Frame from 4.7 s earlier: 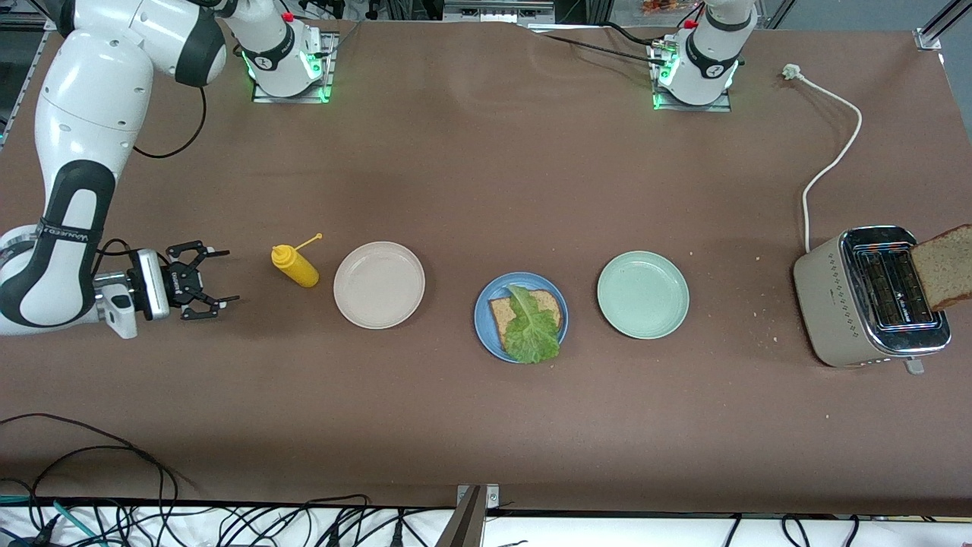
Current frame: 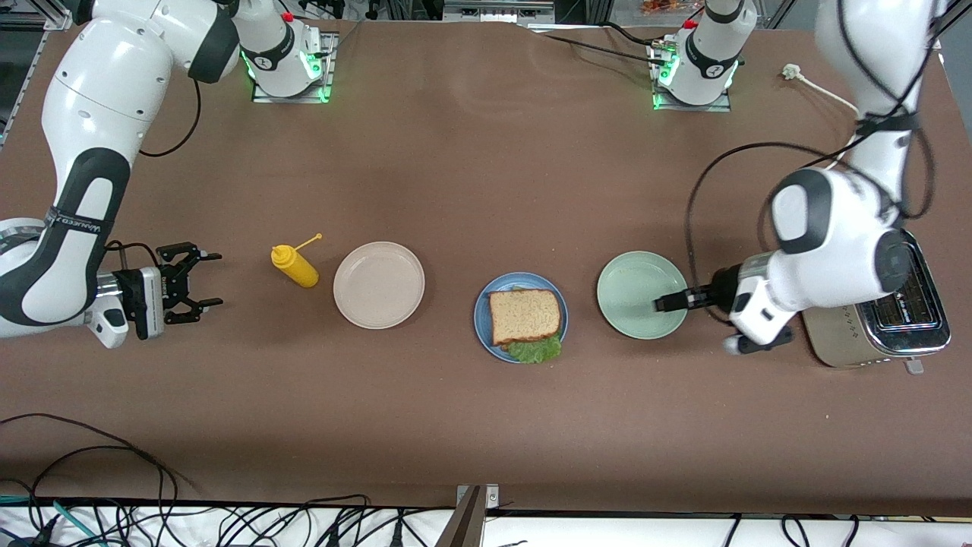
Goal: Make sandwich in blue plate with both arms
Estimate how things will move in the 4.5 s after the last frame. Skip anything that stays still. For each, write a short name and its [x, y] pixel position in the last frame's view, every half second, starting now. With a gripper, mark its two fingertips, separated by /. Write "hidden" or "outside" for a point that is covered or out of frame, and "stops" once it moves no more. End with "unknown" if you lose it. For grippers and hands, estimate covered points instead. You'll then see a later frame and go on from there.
robot's left gripper: [653, 306]/[688, 299] [747, 249]/[801, 247] [799, 186]/[861, 182] [829, 175]/[893, 167] [824, 175]/[887, 166] [826, 175]/[889, 166] [832, 175]/[895, 165] [848, 173]/[914, 162] [857, 172]/[923, 161] [857, 173]/[923, 161]
robot's right gripper: [225, 299]/[222, 257] [225, 299]/[222, 257] [221, 298]/[220, 257] [201, 298]/[213, 258] [200, 297]/[217, 257] [192, 291]/[215, 258] [191, 279]/[223, 255] [192, 258]/[240, 242] [142, 242]/[194, 232] [73, 188]/[133, 180]

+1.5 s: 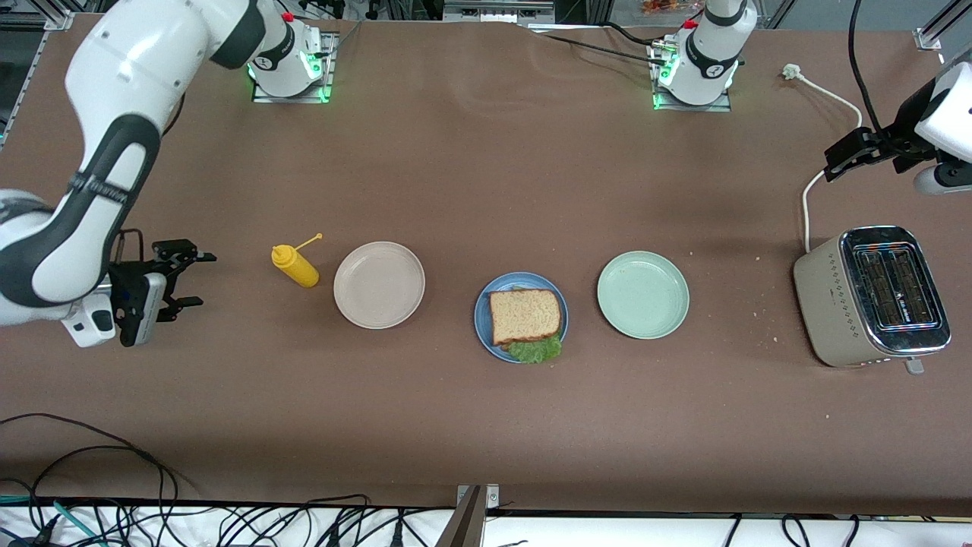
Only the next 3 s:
robot's left gripper: [829, 175]/[893, 167] [824, 175]/[887, 166] [826, 175]/[889, 166] [832, 175]/[896, 165] [850, 173]/[916, 162] stops
robot's right gripper: [201, 298]/[214, 258] [200, 297]/[216, 257] [191, 291]/[215, 258] [192, 278]/[224, 255] [190, 257]/[239, 242] [139, 240]/[191, 230] [72, 186]/[131, 178]

